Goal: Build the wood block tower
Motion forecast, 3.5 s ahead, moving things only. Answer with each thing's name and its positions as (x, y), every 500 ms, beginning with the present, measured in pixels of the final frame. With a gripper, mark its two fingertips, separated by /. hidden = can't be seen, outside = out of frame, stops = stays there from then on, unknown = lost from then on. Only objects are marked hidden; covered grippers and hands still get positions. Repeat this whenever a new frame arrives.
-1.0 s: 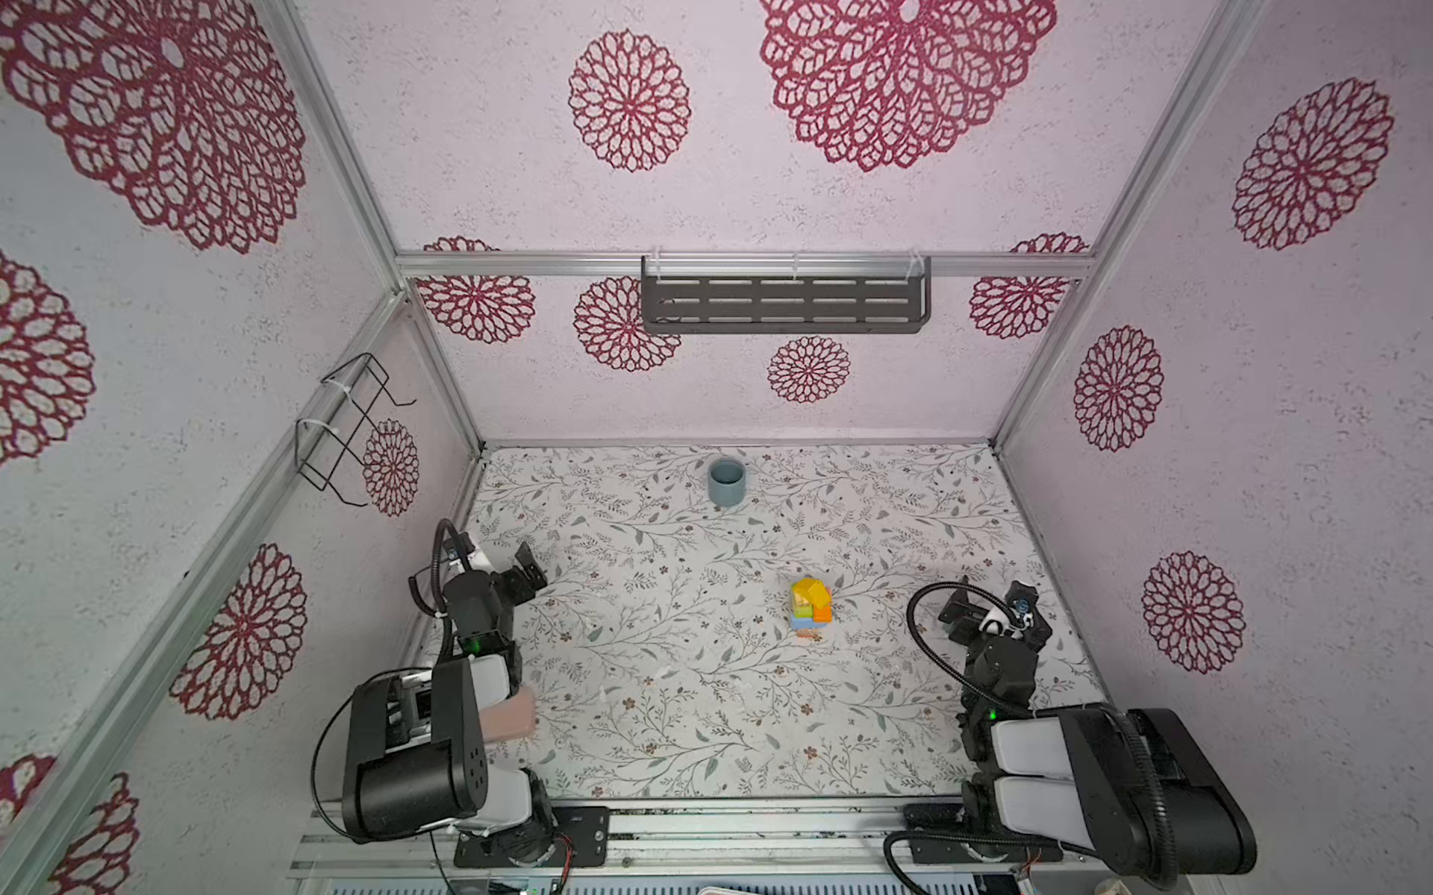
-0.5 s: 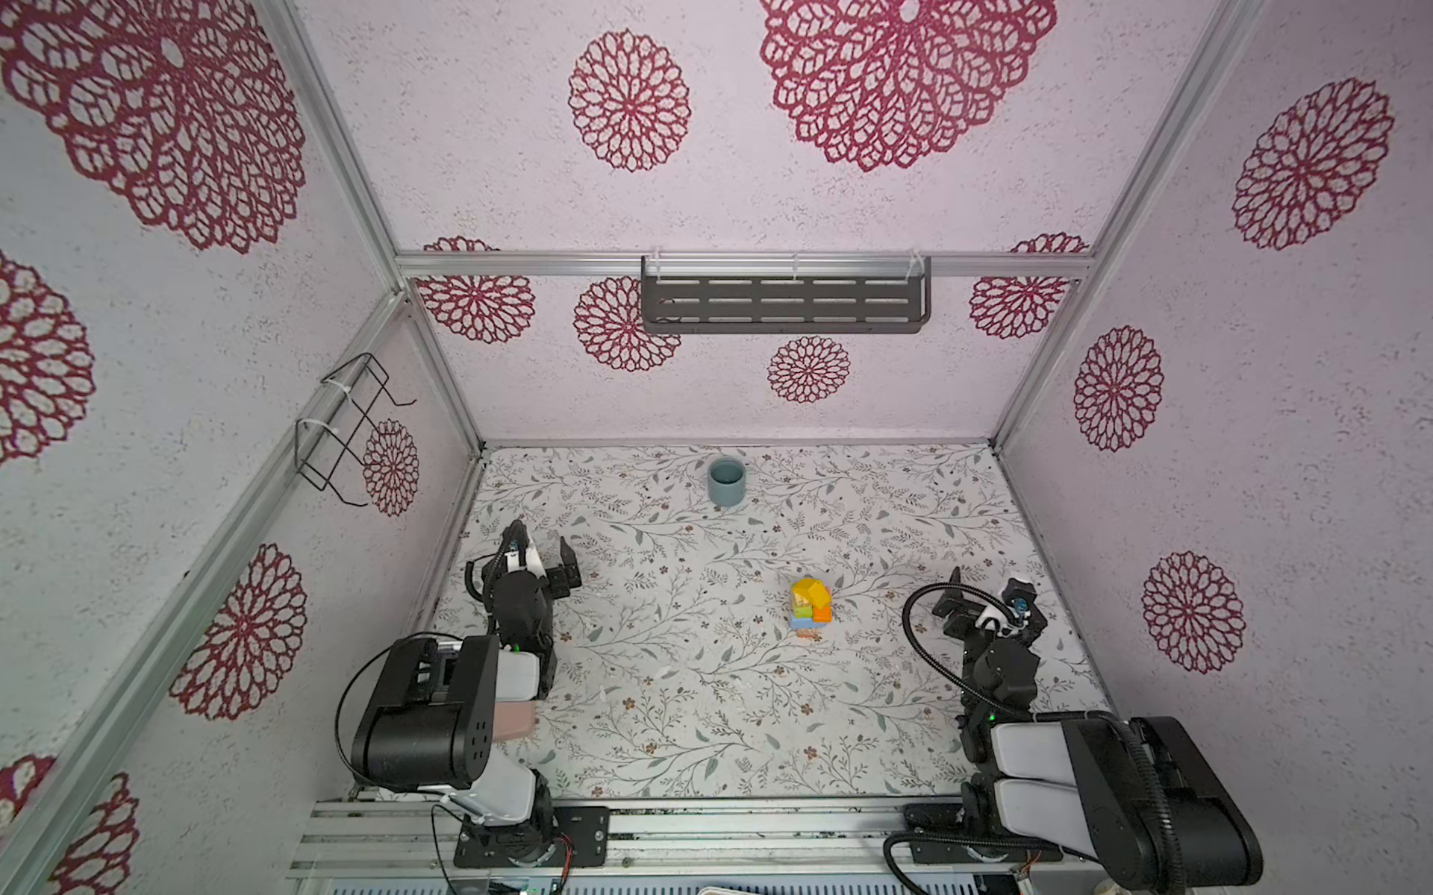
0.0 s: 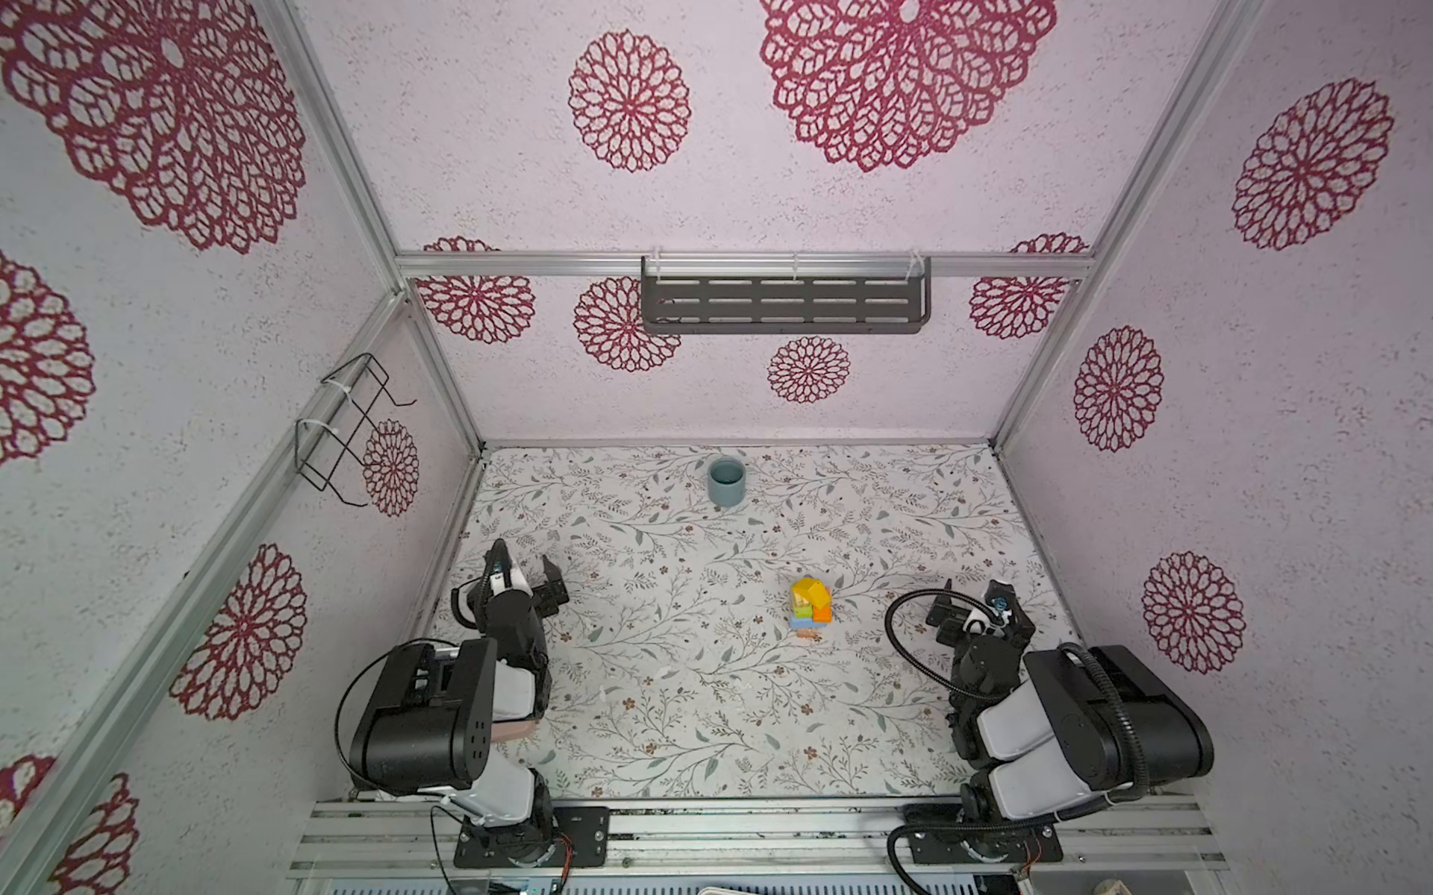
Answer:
robot's right gripper: (948, 582)/(1010, 600) (935, 558)/(994, 570) stops

